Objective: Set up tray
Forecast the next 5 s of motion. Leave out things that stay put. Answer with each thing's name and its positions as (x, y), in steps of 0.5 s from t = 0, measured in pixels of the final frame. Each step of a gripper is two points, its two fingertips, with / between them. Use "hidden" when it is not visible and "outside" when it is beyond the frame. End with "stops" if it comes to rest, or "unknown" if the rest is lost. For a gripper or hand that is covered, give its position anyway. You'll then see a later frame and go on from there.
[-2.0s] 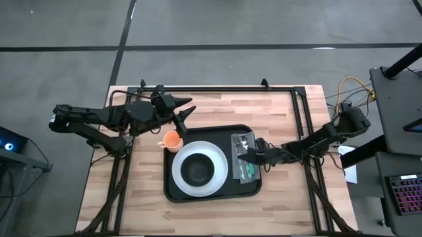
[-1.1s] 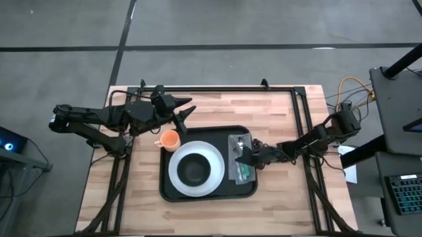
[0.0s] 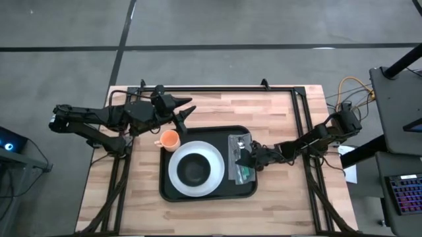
robot's right gripper: (237, 163)/(237, 163) (237, 164)/(238, 164) (237, 165)/(238, 166) (239, 169)/(240, 169) (238, 167)/(239, 168) (236, 160)/(237, 159) (238, 159)/(238, 159) (236, 161)/(236, 161) (237, 162)/(237, 162) (234, 157)/(234, 157) (232, 154)/(232, 154)

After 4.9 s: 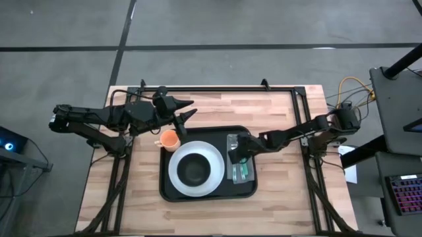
robot's left gripper: (194, 102)/(197, 108) (192, 99)/(195, 105) (180, 98)/(185, 103) (199, 112)/(201, 117) (200, 126)/(201, 130) (182, 119)/(183, 123) (168, 133)/(167, 137) (172, 145)/(171, 148) (171, 154)/(169, 158) (168, 162)/(165, 168) (163, 160)/(159, 166)
robot's right gripper: (233, 155)/(233, 155) (236, 150)/(236, 150) (241, 150)/(241, 150) (254, 133)/(254, 133) (257, 135)/(257, 135) (258, 135)/(258, 135) (251, 143)/(251, 143) (253, 143)/(253, 143) (254, 144)/(254, 144) (257, 148)/(257, 148) (257, 148)/(257, 148)

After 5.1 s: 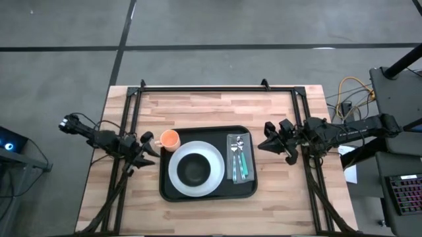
robot's left gripper: (162, 159)/(159, 165) (159, 158)/(156, 164) (159, 158)/(156, 163) (159, 157)/(155, 162) (158, 157)/(155, 162) (155, 154)/(151, 159) (151, 151)/(147, 157) (151, 151)/(147, 157) (151, 151)/(146, 156) (152, 151)/(147, 156) (156, 155)/(152, 160)
robot's right gripper: (258, 147)/(257, 147) (282, 161)/(282, 161) (286, 174)/(286, 174) (291, 171)/(291, 171) (297, 160)/(297, 160) (302, 154)/(302, 154) stops

